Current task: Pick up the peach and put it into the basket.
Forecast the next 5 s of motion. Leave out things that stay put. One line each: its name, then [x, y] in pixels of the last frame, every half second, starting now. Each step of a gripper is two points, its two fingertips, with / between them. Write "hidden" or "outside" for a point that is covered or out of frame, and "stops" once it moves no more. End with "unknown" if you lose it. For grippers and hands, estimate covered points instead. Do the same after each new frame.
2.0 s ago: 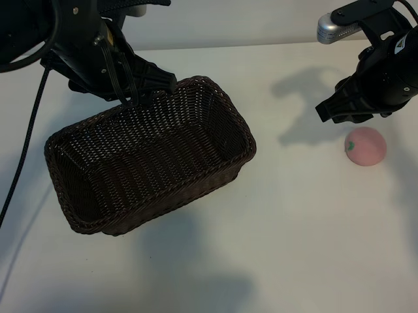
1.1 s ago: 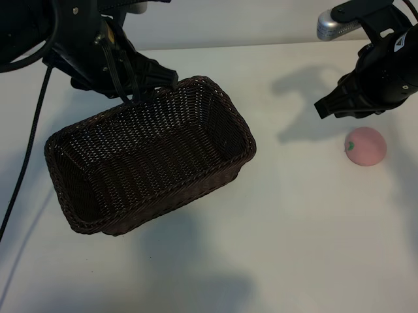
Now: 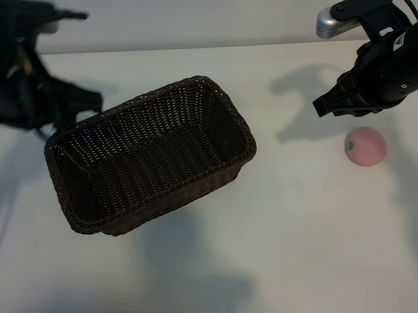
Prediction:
dark brown wicker basket: [151, 156] [151, 156] [151, 156] [152, 156] [156, 157] [160, 160] [165, 164] [171, 168] [180, 148] [189, 125] [199, 104]
robot's left gripper: [23, 116]/[68, 118] outside/[35, 161] [8, 180]/[46, 165] [57, 185]/[89, 172] [72, 193]/[102, 181] [78, 189]/[99, 180] [82, 185]/[103, 176] [89, 168]/[105, 159] [94, 156]/[109, 147] [107, 119]/[121, 109] [119, 105]/[133, 95]

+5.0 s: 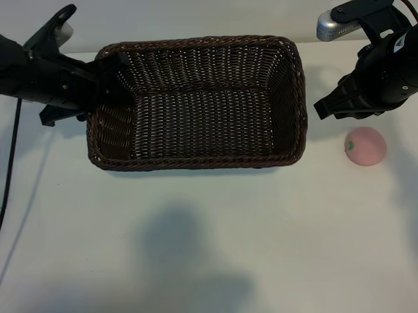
dark brown wicker basket: [198, 104] [213, 104] [227, 106] [233, 113] [234, 116] [235, 118] stops
robot's left gripper: [119, 105]/[132, 96] [137, 98]/[150, 89] [159, 106]/[172, 98] [162, 115]/[175, 106] [162, 117]/[176, 107] [150, 102]/[175, 86] [107, 83]/[139, 77] [35, 30]/[73, 31] outside outside outside

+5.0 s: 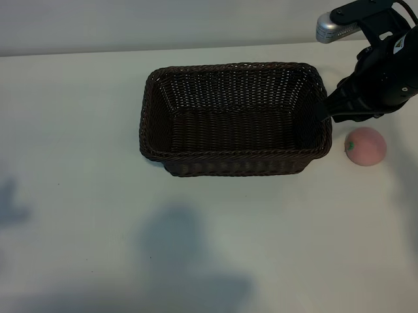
pink peach: [366, 146] [366, 146] [366, 146] [366, 146] [365, 146] [365, 147] [365, 147] [377, 127] [394, 98] [355, 83] [296, 96]
robot's right gripper: [335, 116]/[349, 110] [335, 116]/[349, 111] [336, 115]/[349, 109] [361, 114]/[385, 104] [369, 124]/[401, 115] [360, 142]/[390, 134] [365, 148]/[374, 146] [377, 129]/[380, 129] [398, 92]/[401, 91] [361, 71]/[364, 70] [292, 89]/[295, 89]

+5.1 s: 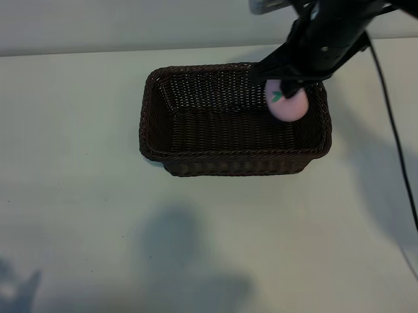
pink peach: [287, 99] [270, 123] [273, 130] stops
robot's right gripper: [285, 92]/[288, 91] [268, 118]/[271, 116] [255, 110]/[283, 100] [293, 46]/[323, 34] outside outside outside outside outside outside outside

